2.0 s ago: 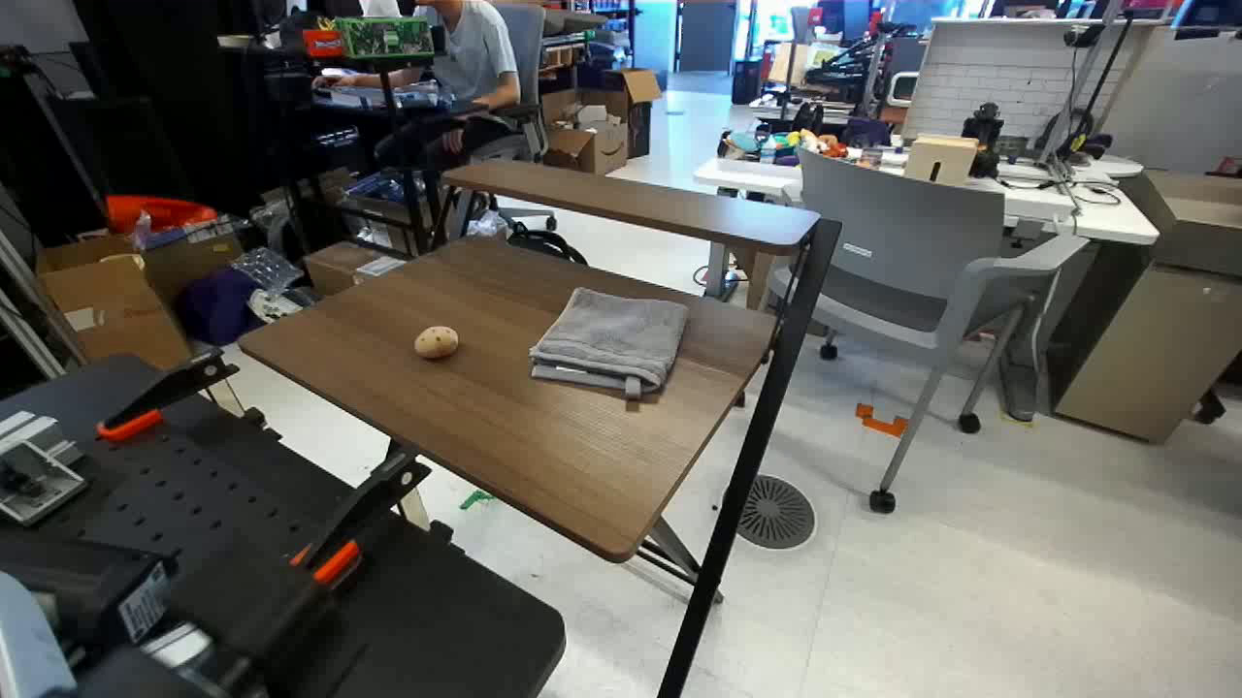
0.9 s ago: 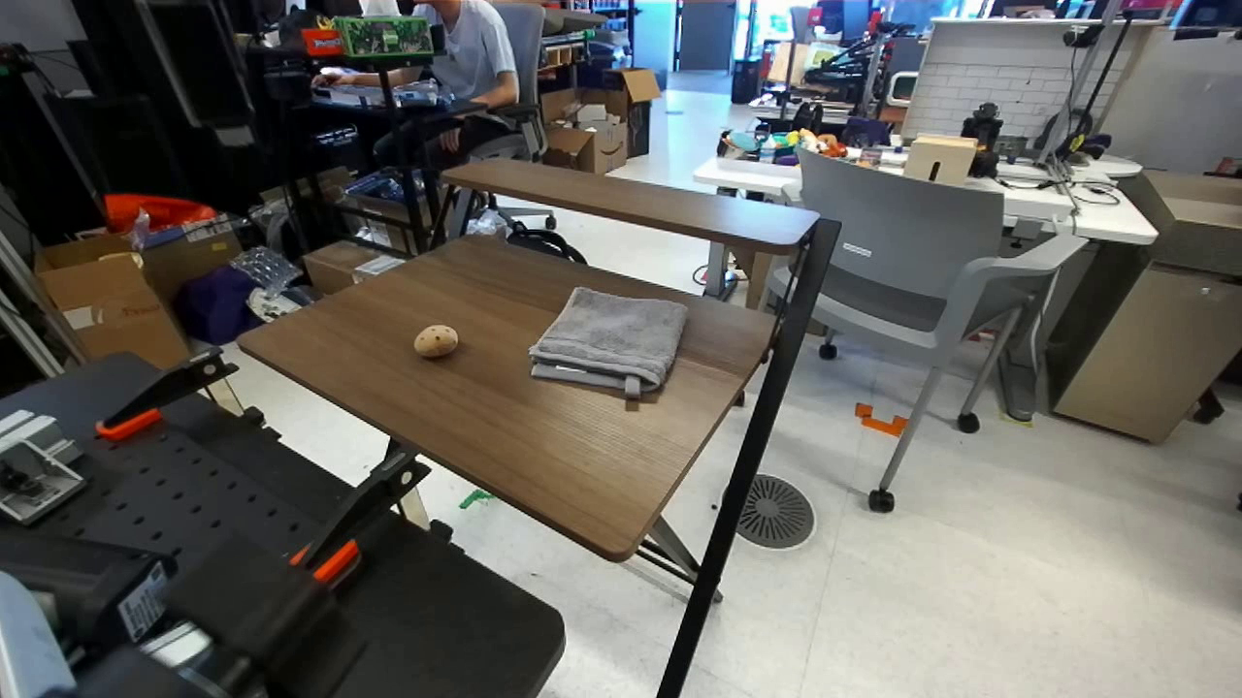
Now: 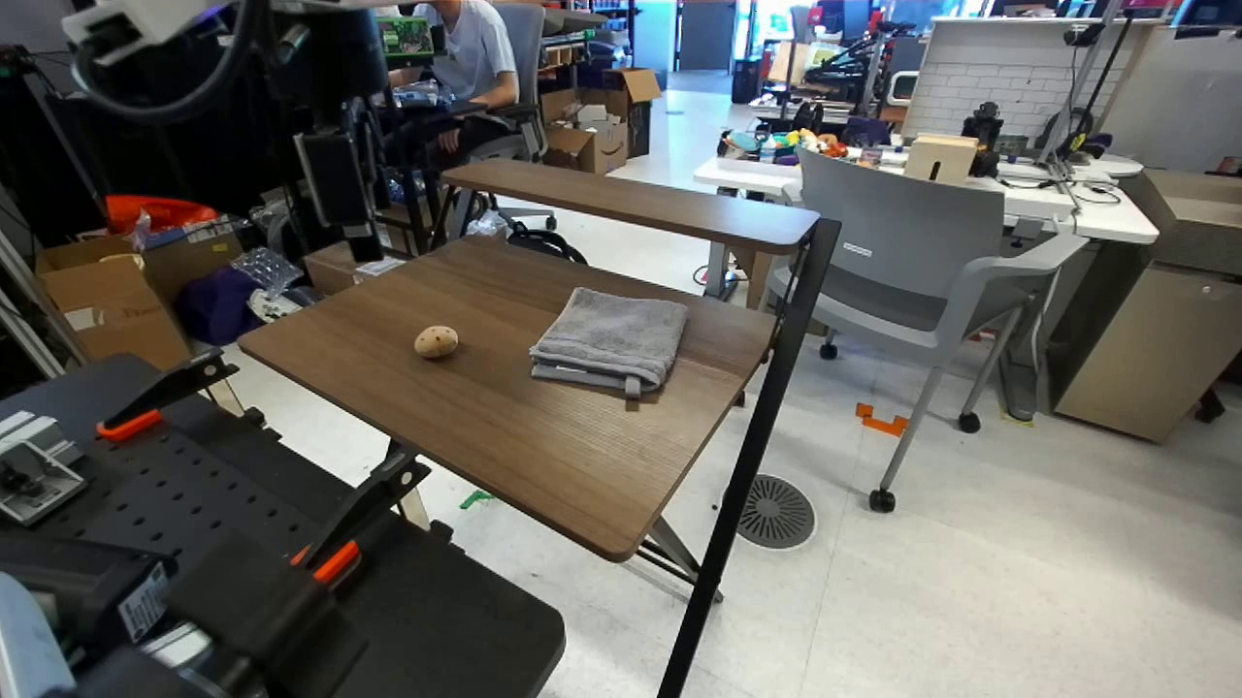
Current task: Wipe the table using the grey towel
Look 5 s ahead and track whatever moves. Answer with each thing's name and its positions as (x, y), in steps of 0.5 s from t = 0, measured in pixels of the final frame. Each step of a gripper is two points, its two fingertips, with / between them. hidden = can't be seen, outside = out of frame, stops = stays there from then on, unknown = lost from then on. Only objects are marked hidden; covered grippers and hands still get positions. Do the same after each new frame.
small tan potato: (437, 343) (437, 343) (437, 343) (437, 343) (437, 343) (437, 342) (438, 340) (447, 313) (466, 258) (485, 209) (507, 259)
gripper: (374, 254)/(381, 208) (428, 288)/(440, 253) (437, 352)/(447, 313) (443, 342)/(457, 301) (418, 326)/(435, 286) (425, 357)/(446, 319) (431, 365)/(447, 338) (433, 337)/(437, 329) (456, 235)/(458, 230) (486, 222)/(489, 217) (510, 274)/(513, 268)

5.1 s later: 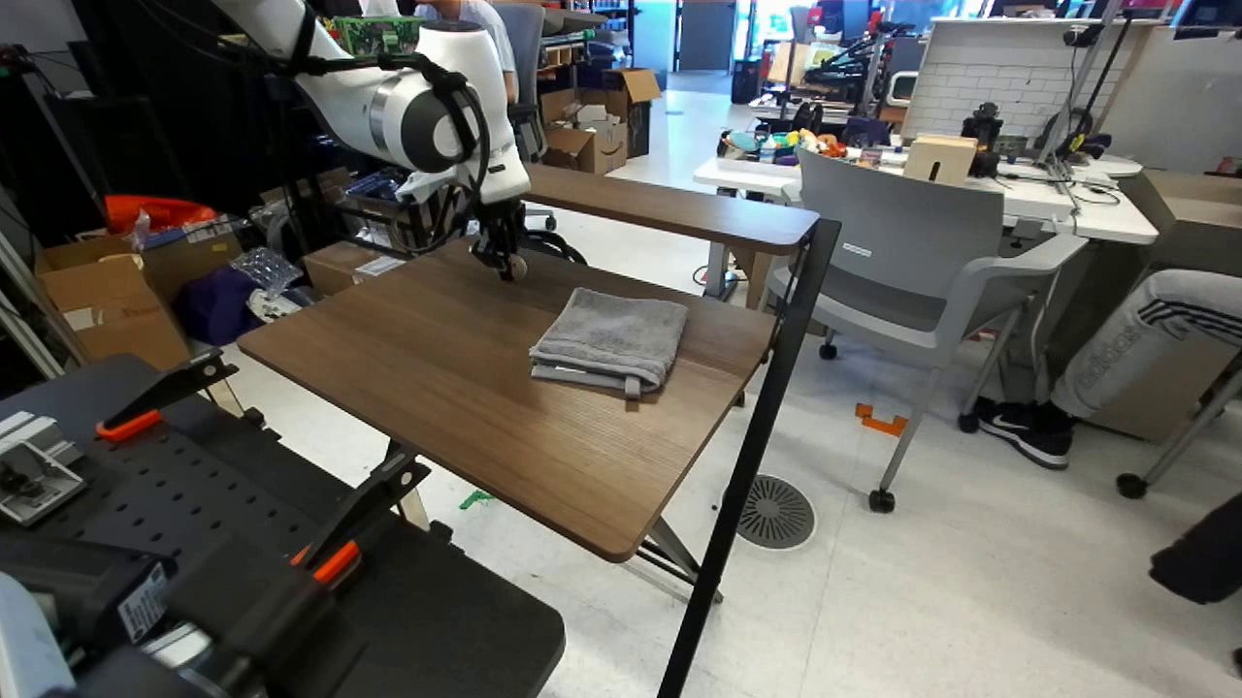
folded grey towel: (611, 339) (611, 339) (611, 339) (611, 339) (604, 340) (544, 342) (375, 351) (307, 345) (401, 342) (476, 361) (512, 369)
gripper: (509, 279)/(514, 272) (494, 273)/(508, 248) (503, 245)/(522, 212) (592, 272)/(625, 235) (563, 370)/(606, 341) (512, 385)/(547, 354) (348, 401)/(380, 370) (292, 391)/(307, 365) (379, 378)/(394, 351) (486, 405)/(508, 376) (491, 401)/(514, 372)

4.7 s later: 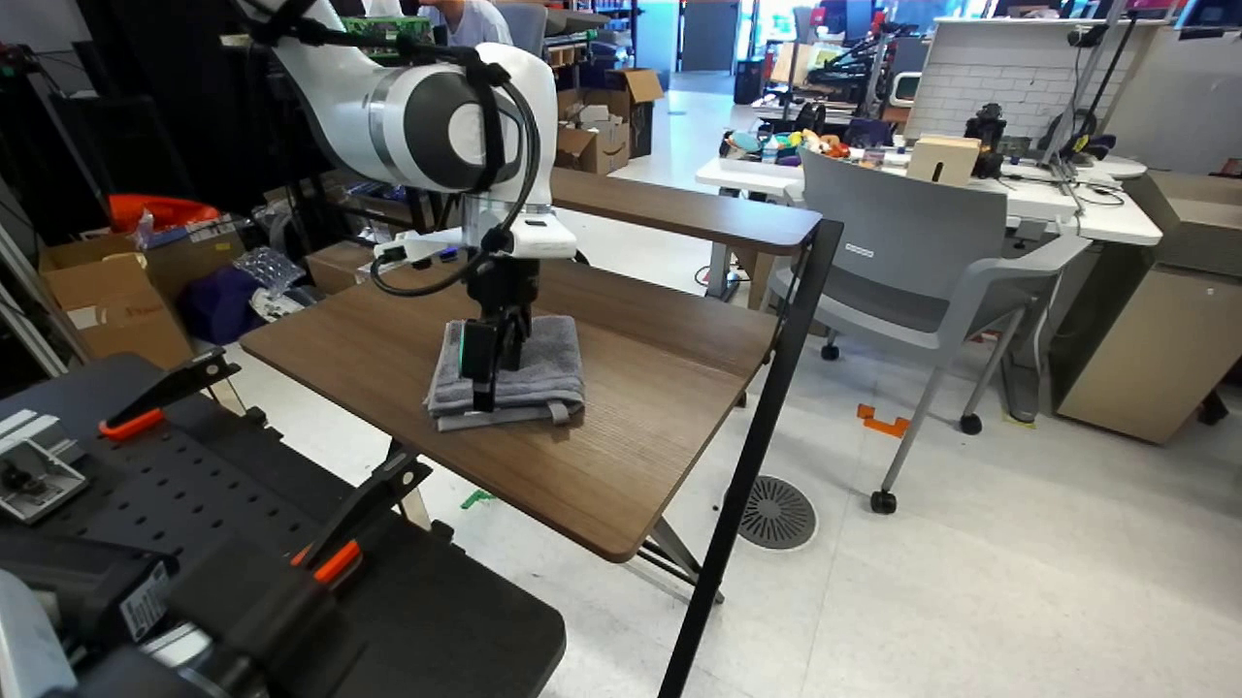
folded grey towel: (508, 372) (516, 366) (526, 361) (555, 363) (594, 368) (654, 376) (633, 337) (599, 345) (603, 363) (617, 383) (631, 403)
gripper: (484, 408)/(508, 381) (503, 376)/(527, 343) (505, 350)/(533, 312) (500, 381)/(530, 343) (570, 388)/(611, 354) (628, 385)/(682, 360) (607, 345)/(660, 326) (568, 351)/(614, 327) (547, 417)/(594, 389) (560, 462)/(613, 435) (602, 417)/(656, 387)

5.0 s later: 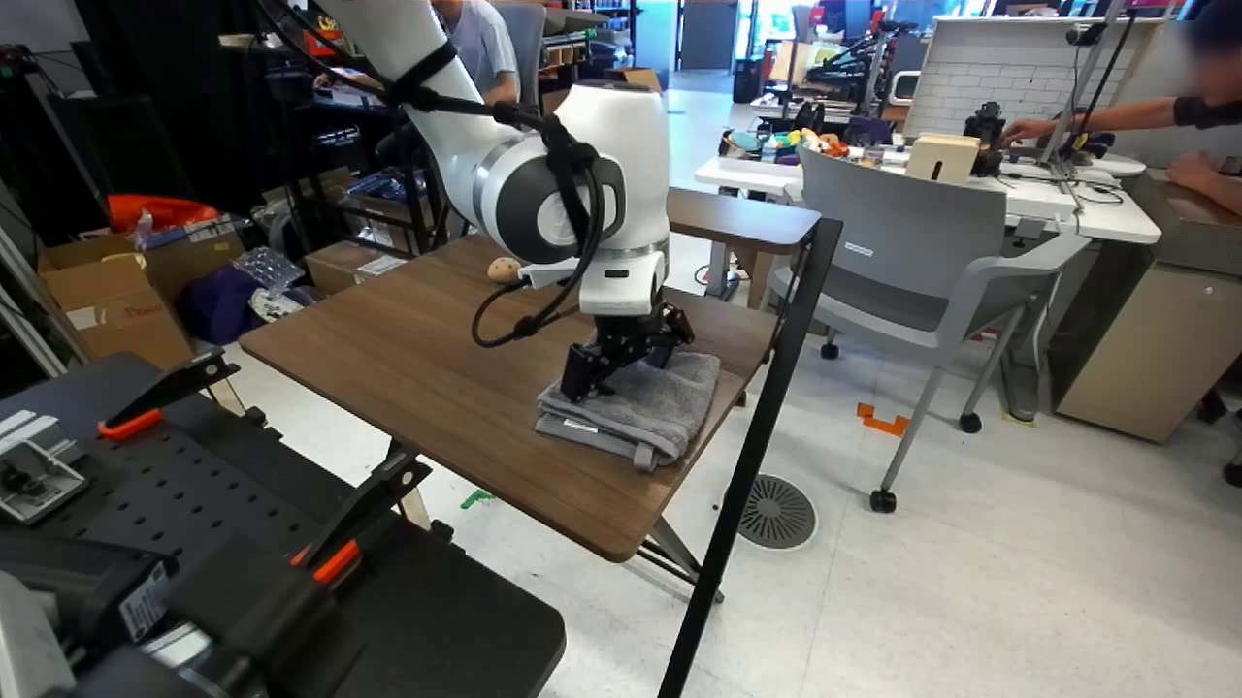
folded grey towel: (631, 403) (617, 371) (506, 333) (401, 327) (404, 302) (398, 299) (398, 330) (532, 393) (617, 407) (606, 372) (594, 336)
gripper: (602, 417)/(656, 387) (594, 386)/(641, 353) (482, 355)/(515, 319) (373, 355)/(399, 318) (387, 324)/(403, 284) (389, 316)/(400, 275) (385, 353)/(393, 312) (508, 419)/(527, 379) (589, 428)/(623, 394) (612, 408)/(662, 379) (589, 354)/(640, 330)

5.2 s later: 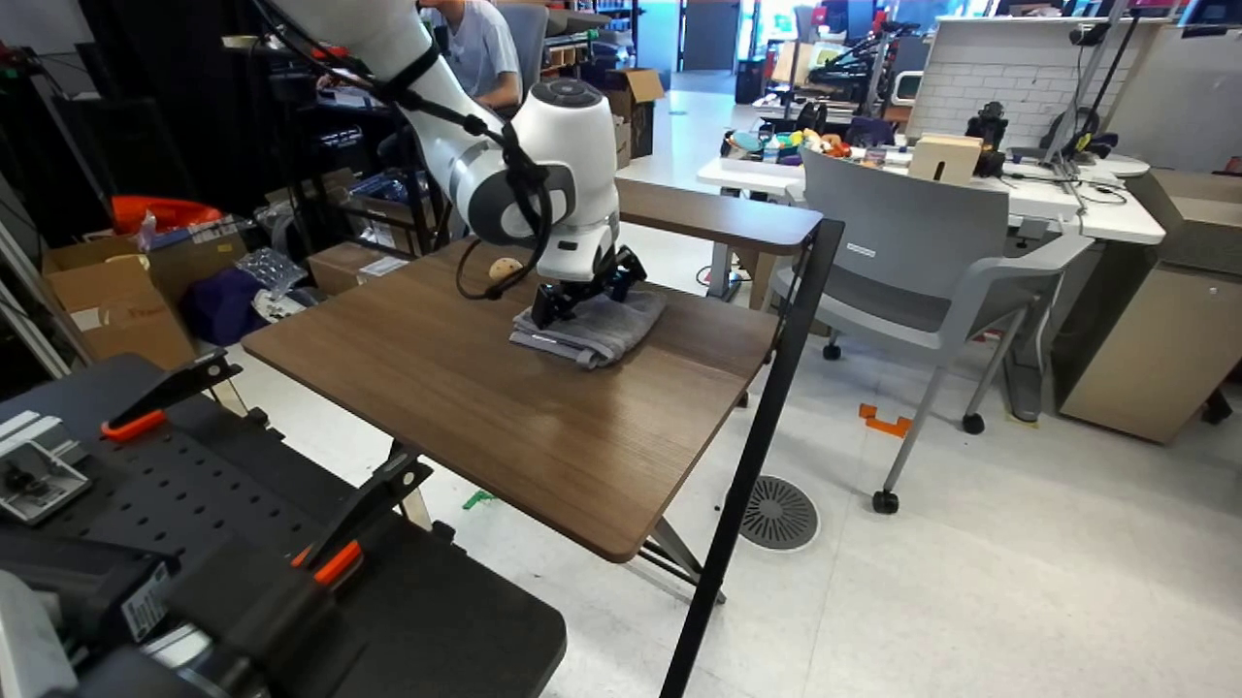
folded grey towel: (590, 322) (593, 318) (635, 335) (606, 357) (525, 386) (471, 395) (561, 450) (546, 420) (495, 376) (427, 344) (453, 339)
gripper: (567, 335)/(615, 311) (551, 322)/(598, 297) (626, 346)/(677, 318) (586, 368)/(630, 331) (509, 406)/(543, 358) (443, 422)/(467, 374) (541, 469)/(572, 423) (560, 462)/(593, 420) (473, 399)/(497, 362) (397, 367)/(413, 331) (428, 359)/(450, 322)

